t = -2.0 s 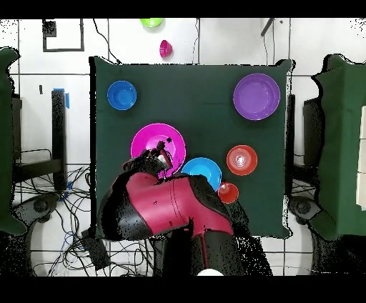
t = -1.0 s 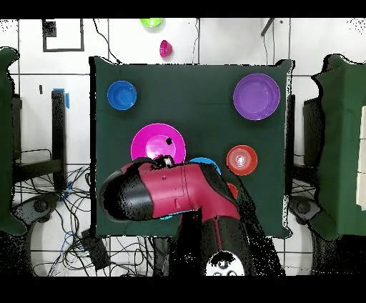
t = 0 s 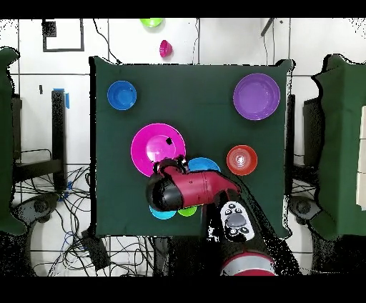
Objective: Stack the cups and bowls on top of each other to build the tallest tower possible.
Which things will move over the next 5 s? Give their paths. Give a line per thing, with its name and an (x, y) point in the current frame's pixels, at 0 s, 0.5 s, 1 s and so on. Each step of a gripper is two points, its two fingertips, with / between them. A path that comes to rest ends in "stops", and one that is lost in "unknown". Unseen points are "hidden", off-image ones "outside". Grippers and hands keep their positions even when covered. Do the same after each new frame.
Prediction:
gripper: (168, 158)/(179, 155) (175, 162)/(186, 160) (178, 163)/(189, 161) (170, 158)/(180, 155) (172, 145)/(183, 142) (171, 139)/(182, 137) (160, 121)/(171, 118) (156, 108)/(162, 106) (156, 101)/(156, 101) (162, 98)/(164, 98) (159, 103)/(171, 100)

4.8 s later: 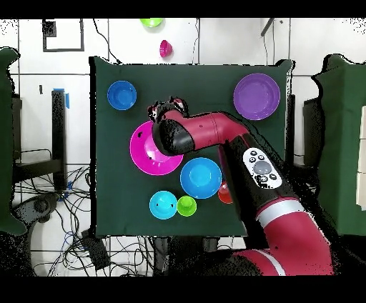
gripper: (158, 101)/(170, 97) (163, 106)/(174, 103) (181, 115)/(194, 112) (184, 139)/(196, 136) (177, 146)/(189, 141) (175, 148)/(185, 143) (171, 154)/(180, 148) (172, 155)/(182, 149) (185, 158)/(196, 155) (208, 164)/(219, 167) (225, 165)/(236, 169)

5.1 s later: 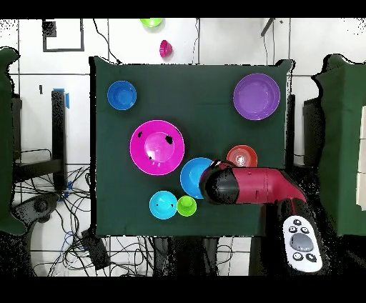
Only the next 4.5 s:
gripper: (228, 163)/(239, 167) (233, 147)/(245, 149) (225, 132)/(238, 131) (213, 126)/(225, 124) (231, 122)/(244, 122) (228, 146)/(240, 150) (181, 162)/(193, 164) (164, 151)/(175, 149) (165, 148)/(176, 145) (176, 150)/(187, 148)

